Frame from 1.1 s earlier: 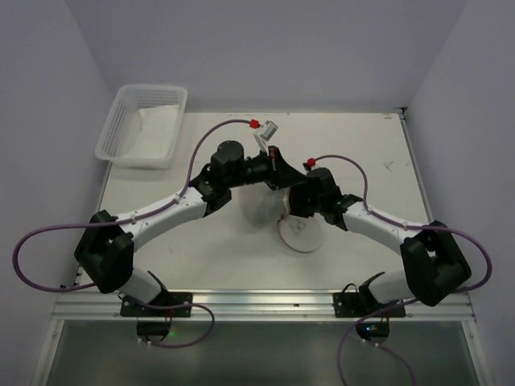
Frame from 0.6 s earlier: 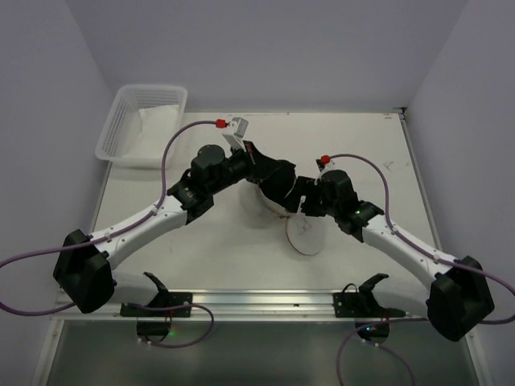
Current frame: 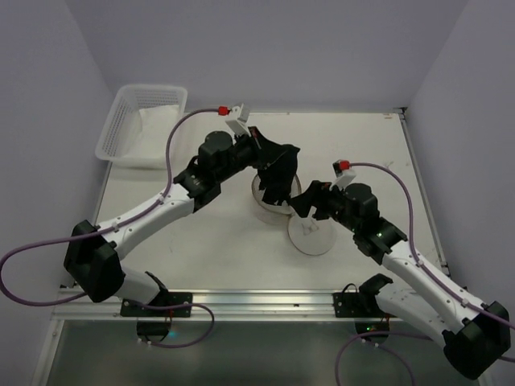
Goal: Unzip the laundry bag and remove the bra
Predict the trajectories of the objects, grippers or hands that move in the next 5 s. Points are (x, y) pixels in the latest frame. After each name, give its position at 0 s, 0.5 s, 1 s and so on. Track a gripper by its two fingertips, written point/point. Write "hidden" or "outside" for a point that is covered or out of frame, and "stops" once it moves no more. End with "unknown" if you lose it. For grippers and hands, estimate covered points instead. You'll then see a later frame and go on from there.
white mesh laundry bag: (292, 213) (291, 210) (291, 209) (291, 209) (291, 209) (291, 209) (288, 208) (290, 208) (294, 195) (293, 198) (290, 199)
black bra: (278, 170) (242, 126) (171, 105) (144, 121) (148, 134) stops
robot's left gripper: (285, 147)/(285, 147) (249, 81)/(249, 81) (149, 63)/(149, 63) (121, 87)/(121, 87) (138, 100)/(161, 94) (201, 128)/(224, 127) (237, 180)/(255, 180) (245, 197)/(259, 197) (264, 204)/(269, 204) (274, 212)/(277, 212) (269, 217)/(273, 217)
robot's right gripper: (290, 200)/(307, 199) (297, 199)/(314, 197) (294, 202)/(315, 200) (292, 206)/(314, 204) (301, 204)/(325, 207) (327, 216)/(347, 232) (317, 224)/(329, 235) (325, 229)/(325, 229) (324, 192)/(324, 192) (279, 190)/(283, 191) (266, 187)/(271, 189)

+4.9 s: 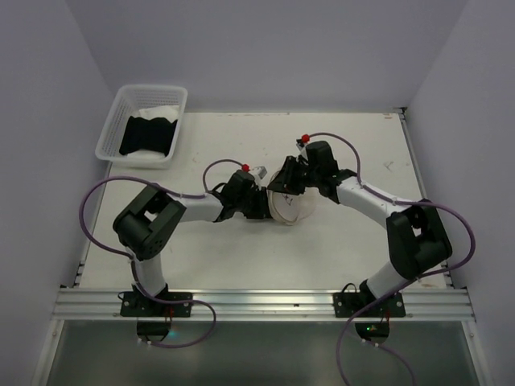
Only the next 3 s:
robot's left gripper: (271, 216)/(274, 216) (254, 218)/(262, 217) (219, 220)/(240, 214) (193, 179)/(221, 174) (113, 166)/(148, 156) (96, 198)/(129, 187) (93, 206)/(125, 192)
robot's right gripper: (268, 187)/(273, 189) (262, 189)/(270, 192) (260, 192)/(273, 197) (289, 152)/(313, 154) (388, 162)/(423, 167) (391, 177)/(426, 183) (390, 173)/(424, 180)

